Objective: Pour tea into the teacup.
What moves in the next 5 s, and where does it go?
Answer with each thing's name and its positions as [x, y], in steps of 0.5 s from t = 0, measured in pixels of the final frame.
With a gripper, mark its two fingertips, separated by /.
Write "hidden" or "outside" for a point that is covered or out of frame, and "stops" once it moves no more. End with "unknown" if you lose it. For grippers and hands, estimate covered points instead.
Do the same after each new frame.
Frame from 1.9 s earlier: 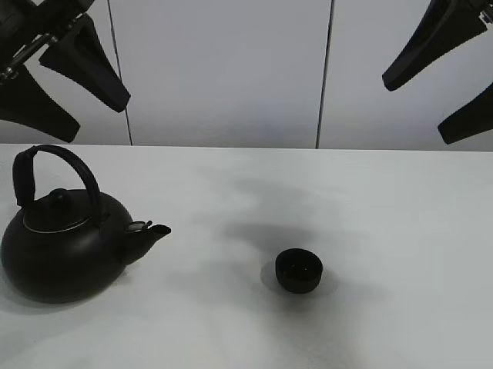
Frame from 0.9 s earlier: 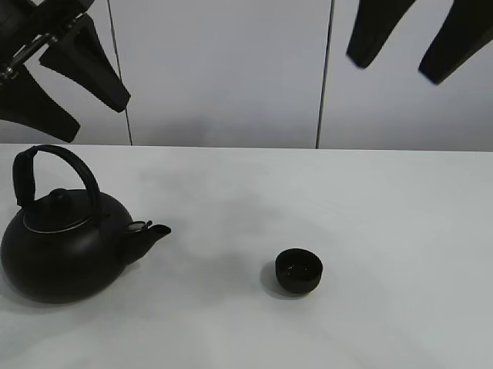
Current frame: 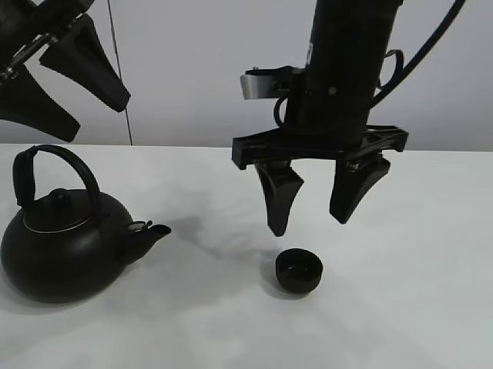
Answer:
small black teacup: [299, 271] [299, 271] [299, 271] [299, 271] [297, 272] [274, 243] [239, 241] [221, 248] [220, 248] [219, 249] [218, 252]
right gripper: [278, 234]/[340, 221] [276, 256]/[334, 240] [274, 277]/[329, 259] [269, 290]/[324, 273] [273, 291]/[319, 278] [249, 258]/[296, 250] [214, 257]/[262, 249] [197, 265]/[244, 255] [196, 265]/[242, 255] [194, 265]/[242, 255] [191, 267]/[243, 257]

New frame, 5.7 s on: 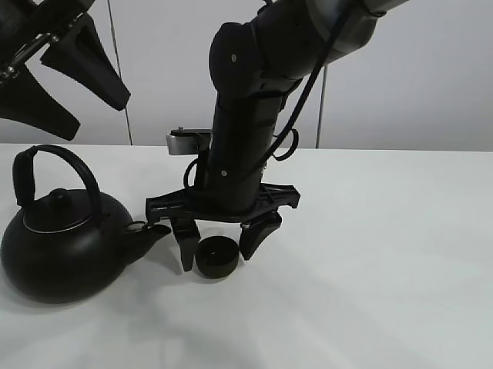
left gripper: [125, 102]/[75, 133] [125, 102]/[75, 133] [125, 102]/[75, 133] [125, 102]/[75, 133] [125, 102]/[75, 133] [125, 102]/[75, 133] [125, 102]/[75, 133] [125, 102]/[75, 133] [125, 97]/[76, 128] [128, 65]/[81, 94] outside
right gripper: [187, 270]/[245, 259] [207, 234]/[264, 228] [220, 213]/[275, 210] outside outside outside outside outside outside outside outside

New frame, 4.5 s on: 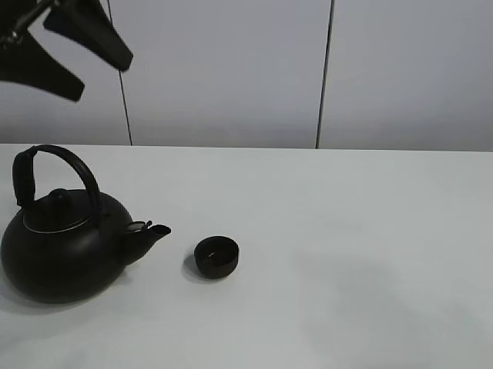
black teapot: [72, 234] [72, 234] [72, 234] [72, 234] [72, 234] [72, 234] [72, 234] [72, 234] [72, 234] [70, 232] [58, 226]
left gripper: [129, 64]/[81, 93] outside outside outside [0, 150]/[12, 165] [3, 153]/[22, 168] [9, 159]/[39, 173] [17, 165]/[52, 177] [30, 169]/[45, 177] [29, 170]/[40, 176] [19, 160]/[29, 166]

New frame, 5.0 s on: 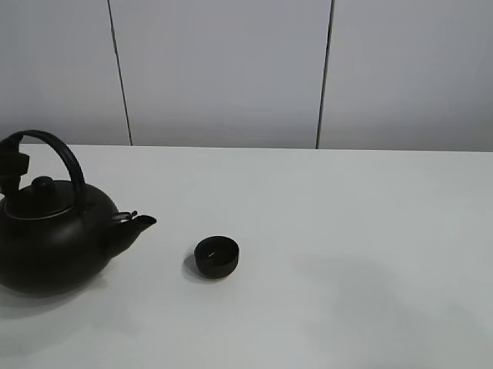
black teapot: [57, 225] [88, 203] [115, 200] [112, 198] [115, 198] [110, 201] [106, 204] [101, 207] [104, 194] [106, 189] [103, 193]
left gripper: [18, 159]/[28, 165] [50, 138]/[58, 143] [84, 136]/[89, 141] [83, 135]/[88, 140] [87, 135]/[92, 139] [83, 138]/[88, 142] [79, 141]/[84, 146] [75, 143]/[80, 149] [78, 132]/[83, 138] [82, 126]/[86, 132] [83, 128]/[88, 134]

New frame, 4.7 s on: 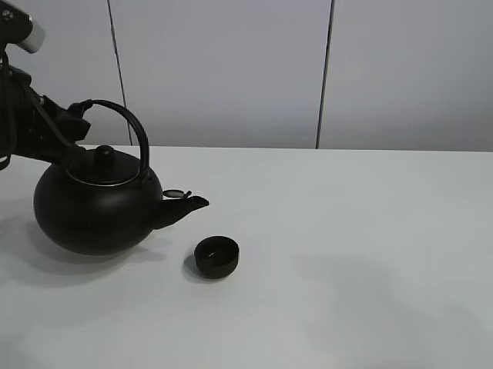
black teapot: [106, 191] [102, 195] [102, 195] [111, 190] [95, 192] [71, 197] [69, 224] [74, 237] stops
left gripper: [82, 127]/[87, 133] [84, 129]/[88, 135] [84, 130]/[89, 135] [85, 128]/[90, 133] [56, 132]/[61, 137] [19, 139]/[26, 144] [21, 164]/[30, 170] [31, 174]/[41, 179] [25, 166]/[47, 172] [8, 183]/[35, 192] outside

